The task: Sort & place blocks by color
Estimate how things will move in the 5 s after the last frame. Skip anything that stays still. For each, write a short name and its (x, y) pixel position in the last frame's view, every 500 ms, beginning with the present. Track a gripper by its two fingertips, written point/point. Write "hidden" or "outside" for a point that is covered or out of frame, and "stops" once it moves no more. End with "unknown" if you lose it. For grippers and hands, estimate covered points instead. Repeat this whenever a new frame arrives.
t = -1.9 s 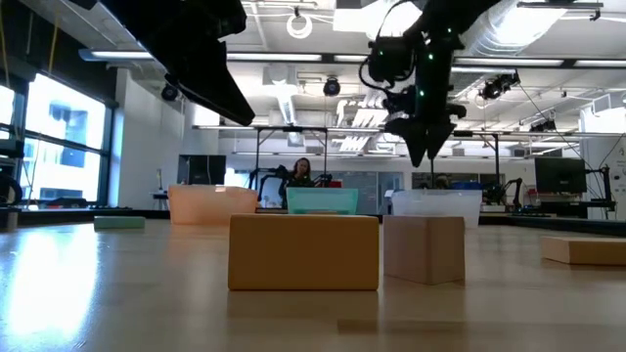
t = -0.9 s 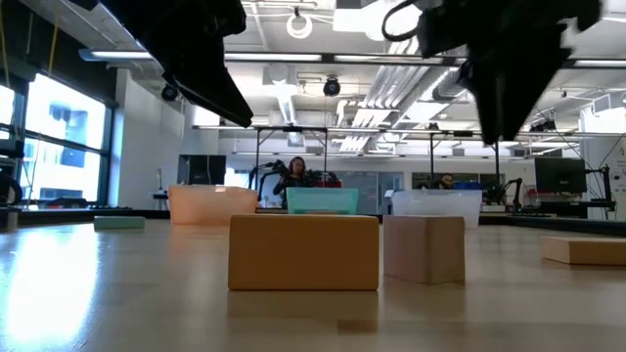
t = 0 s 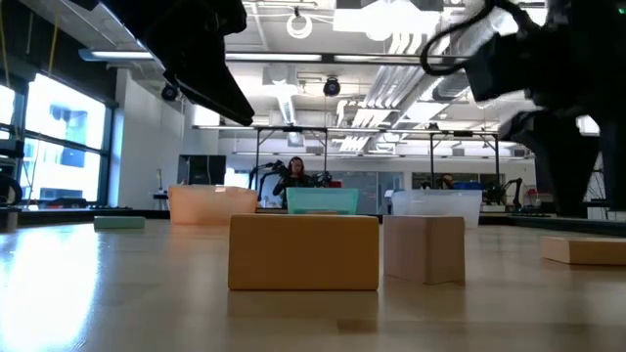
flat orange block: (593, 251) (593, 251) (571, 241) (442, 125) (359, 44) (337, 15) (331, 32) (323, 37) (322, 48) (319, 58) (316, 66)
robot's left gripper: (251, 123)/(252, 118) (252, 123)/(253, 117) (258, 117)/(263, 107) (284, 85)/(288, 67) (302, 57)/(306, 34) (316, 25)/outside (317, 44)/(326, 5) (315, 60)/(325, 25) (317, 50)/(322, 36) (316, 55)/(321, 41) (314, 62)/(316, 55)
robot's right gripper: (618, 211)/(569, 215) outside/(596, 257) (594, 251)/(574, 247) (447, 131)/(442, 135) (368, 53)/(369, 59) (347, 29)/(349, 32) (340, 49)/(343, 50) (330, 48)/(332, 48) (328, 56)/(332, 56) (327, 62)/(329, 61) (326, 76)/(328, 73)

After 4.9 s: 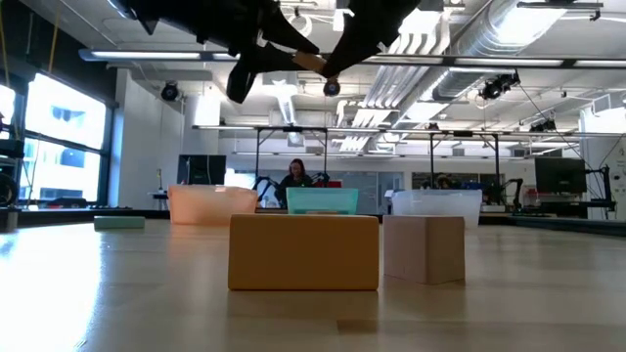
flat orange block: (316, 66) (316, 67) (316, 67) (303, 93) (267, 135) (234, 170) (218, 204) (212, 217) stops
robot's left gripper: (313, 63)/(317, 53) (314, 61)/(316, 56) (313, 62)/(315, 57) (305, 80)/(307, 76) (266, 129)/(269, 128) (227, 155)/(230, 155) (216, 163)/(220, 163) (210, 166)/(220, 166) (179, 137)/(185, 132) (143, 136)/(145, 131) (130, 178)/(135, 179)
robot's right gripper: (325, 76)/(327, 73) (325, 77)/(327, 72) (325, 77)/(329, 70) (326, 77)/(333, 69) (326, 77)/(334, 69) (329, 81)/(337, 74) (340, 110)/(349, 103) (378, 136)/(386, 128) (379, 139)/(385, 135) (377, 138)/(385, 135) (374, 137)/(383, 134)

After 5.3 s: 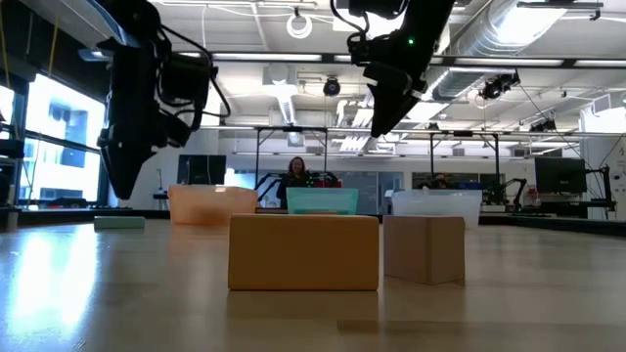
flat green block: (119, 223) (119, 223) (120, 223) (134, 215) (181, 180) hidden hidden hidden hidden (317, 71) (329, 99)
robot's left gripper: (121, 195)/(124, 197) (107, 212)/(110, 214) (100, 223)/(101, 227) (105, 222)/(104, 220) (162, 202)/(160, 192) (230, 87)/(222, 66) (264, 5)/outside outside outside (298, 115)/(291, 85) (252, 177)/(251, 162)
robot's right gripper: (374, 137)/(383, 134) (375, 137)/(383, 134) (375, 137)/(383, 134) (358, 126)/(364, 129) (330, 89)/(328, 102) (309, 10)/(290, 31) outside outside outside (310, 64)/(309, 67) (327, 105)/(328, 105)

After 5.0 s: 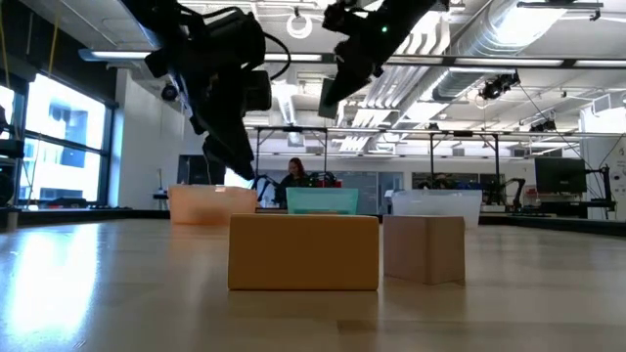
flat green block: (329, 99) (331, 147) (323, 173) hidden hidden hidden hidden hidden hidden hidden hidden
small orange block: hidden hidden hidden hidden hidden hidden hidden hidden hidden (325, 199) (312, 111)
robot's left gripper: (252, 177)/(251, 162) (235, 183)/(231, 168) (202, 196)/(196, 187) (165, 202)/(154, 195) (155, 203)/(141, 198) (156, 203)/(142, 197) (158, 202)/(144, 197) (161, 201)/(148, 195) (164, 201)/(150, 195) (186, 194)/(170, 187) (268, 161)/(267, 149)
robot's right gripper: (327, 105)/(328, 105) (327, 150)/(329, 149) (320, 173)/(323, 173) (317, 170)/(326, 170) (329, 136)/(336, 145) (329, 145)/(336, 152) (302, 173)/(317, 178) (307, 207)/(326, 211) (314, 231)/(329, 232) (309, 207)/(317, 210) (302, 114)/(306, 122)

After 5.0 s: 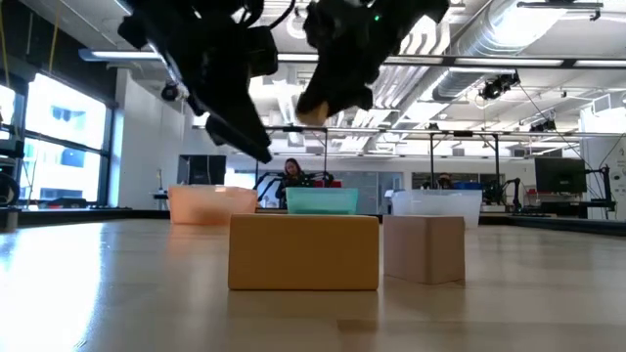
small orange block: (312, 111) (322, 50) hidden hidden hidden hidden hidden (309, 119) (268, 168) (234, 175) (224, 182)
robot's left gripper: (268, 161)/(267, 149) (311, 92)/(305, 58) outside outside outside outside (330, 21)/(325, 3) (309, 125)/(312, 114) (265, 170)/(272, 166) (225, 174)/(231, 175) (210, 178)/(217, 180)
robot's right gripper: (302, 114)/(306, 122) (312, 48)/(313, 57) outside outside outside outside (337, 10)/(332, 30) (402, 57)/(399, 80) (477, 64)/(473, 83) (546, 89)/(533, 100) outside

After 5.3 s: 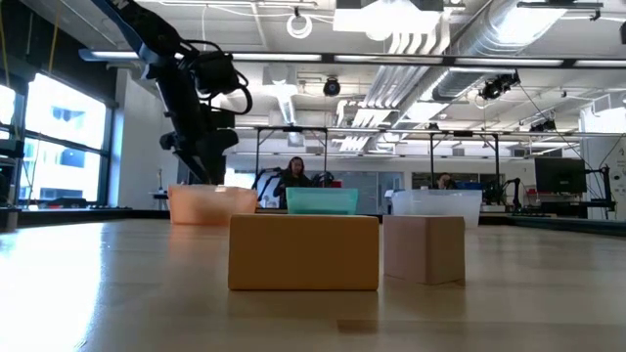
small orange block: (218, 186) (207, 212) stops
flat off-white block: hidden hidden hidden hidden hidden (485, 149) (422, 143) (415, 149) (429, 176) hidden hidden
robot's left gripper: (205, 178)/(217, 182) (204, 178)/(218, 182) (204, 178)/(218, 182) (205, 178)/(218, 182) (212, 178)/(219, 181) (214, 131)/(218, 129) (217, 112)/(215, 104) (229, 100)/(226, 86) (267, 116)/(263, 100) (289, 144)/(284, 129) (309, 115)/(301, 102)
robot's right gripper: outside outside outside outside outside (486, 154)/(479, 148) (417, 145)/(417, 142) (408, 149)/(412, 147) (421, 177)/(426, 175) (424, 195)/(432, 190) (423, 191)/(433, 184)

